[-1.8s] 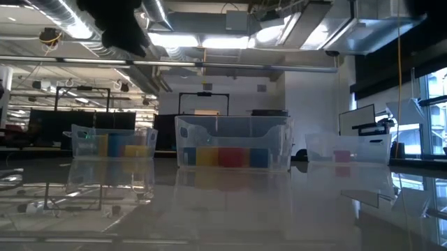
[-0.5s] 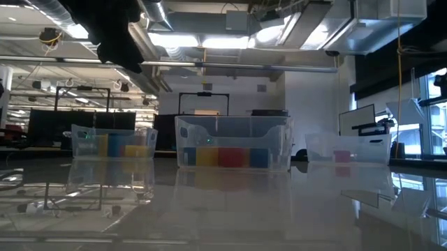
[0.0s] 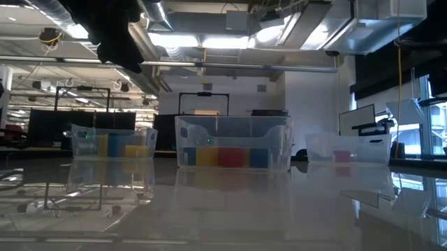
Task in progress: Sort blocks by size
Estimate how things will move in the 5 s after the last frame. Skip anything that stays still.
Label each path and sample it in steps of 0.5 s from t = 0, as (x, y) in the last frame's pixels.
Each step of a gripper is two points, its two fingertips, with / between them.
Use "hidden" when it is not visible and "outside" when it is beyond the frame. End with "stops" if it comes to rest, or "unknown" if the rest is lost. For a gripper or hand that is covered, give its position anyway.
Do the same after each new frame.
yellow block: hidden hidden hidden hidden (413, 149) (382, 109) (368, 100) (361, 126) (351, 144) (341, 152) (330, 159)
robot's left gripper: (140, 72)/(142, 64) (140, 72)/(142, 64) (140, 72)/(142, 64) (140, 72)/(142, 64) (140, 72)/(142, 64) (140, 72)/(142, 64) (130, 101)/(131, 95) (105, 122)/(104, 115) (141, 97)/(138, 86) (141, 111)/(138, 103) (141, 110)/(139, 102)
robot's right gripper: outside outside outside outside (403, 140)/(404, 140) (378, 95)/(379, 96) (365, 91)/(366, 91) (358, 122)/(359, 122) (333, 139)/(334, 139) (323, 154)/(327, 153) (327, 98)/(338, 98)

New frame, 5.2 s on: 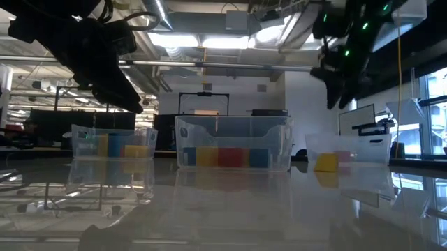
red block: (342, 156) (340, 156) (339, 156) (338, 156) (338, 156) (333, 142) (324, 117) (311, 101) (285, 120) (259, 138) (275, 158)
robot's right gripper: (330, 107)/(340, 107) (338, 141)/(351, 139) (331, 153)/(344, 151) (327, 142)/(339, 139) (329, 155)/(342, 154) (332, 157)/(339, 157) (328, 137)/(336, 136) (298, 90)/(304, 93) (258, 90)/(261, 95) (251, 118)/(256, 124) (309, 94)/(312, 104)

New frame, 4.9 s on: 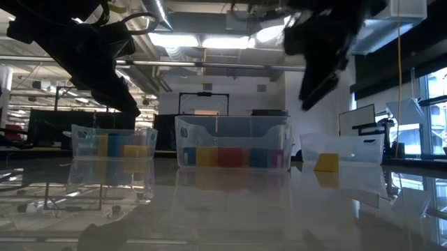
yellow block: (326, 162) (326, 162) (326, 162) (328, 161) (331, 160) (329, 147) (322, 121) (324, 125) (331, 144) (337, 158) (337, 158)
robot's right gripper: (302, 99)/(304, 110) (328, 137)/(336, 138) (322, 159)/(331, 162) (322, 179)/(328, 178) (322, 172)/(325, 172) (322, 142)/(324, 143) (312, 113)/(315, 114) (321, 112)/(325, 113) (332, 121)/(336, 122) (328, 122)/(339, 123) (328, 81)/(333, 92)

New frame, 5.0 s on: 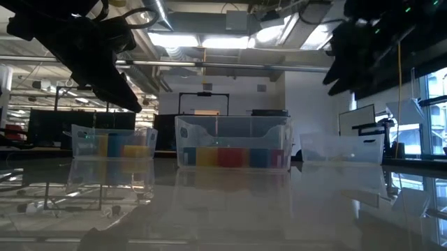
small yellow block: hidden hidden hidden hidden hidden hidden hidden hidden (442, 150) (432, 148) (401, 143)
robot's right gripper: (325, 83)/(330, 94) (391, 68)/(392, 86) (413, 76)/(409, 89) outside outside outside outside outside outside (446, 138)/(446, 138) (402, 132)/(402, 132)

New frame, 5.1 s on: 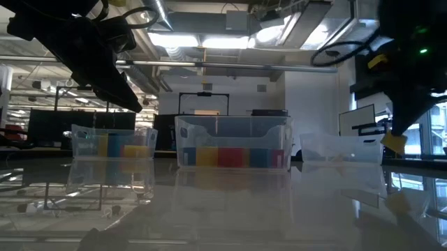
yellow block: (337, 158) (337, 158) (337, 158) (337, 158) (360, 159) (365, 159) stops
small yellow block: (394, 142) (351, 111) (332, 111) (321, 162) stops
robot's left gripper: (140, 109)/(136, 102) (140, 109)/(136, 102) (141, 109)/(136, 101) (140, 109)/(136, 101) (117, 118)/(105, 113) (82, 83)/(63, 71) outside outside outside outside outside
robot's right gripper: (398, 132)/(398, 132) (354, 104)/(354, 104) (335, 106)/(335, 106) (332, 108)/(339, 107) (294, 84)/(301, 86) (284, 62)/(289, 67) (274, 79)/(280, 82) (271, 75)/(277, 78) stops

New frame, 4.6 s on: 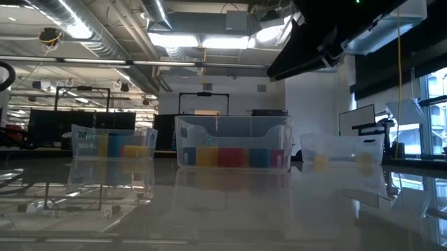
robot's left gripper: outside outside outside (133, 8)/outside (147, 11)/outside (160, 8)/outside (161, 12)/outside (152, 7)/outside (115, 23)/outside (101, 54)/(96, 40) (94, 74)/(90, 62)
robot's right gripper: (271, 75)/(277, 78) (273, 78)/(277, 82) (231, 2)/(233, 21) outside (151, 4)/outside (143, 14)/outside (142, 12)/(141, 3) (145, 17)/(144, 10) (155, 14)/(155, 10) (216, 16)/(216, 13) (290, 41)/(290, 39)

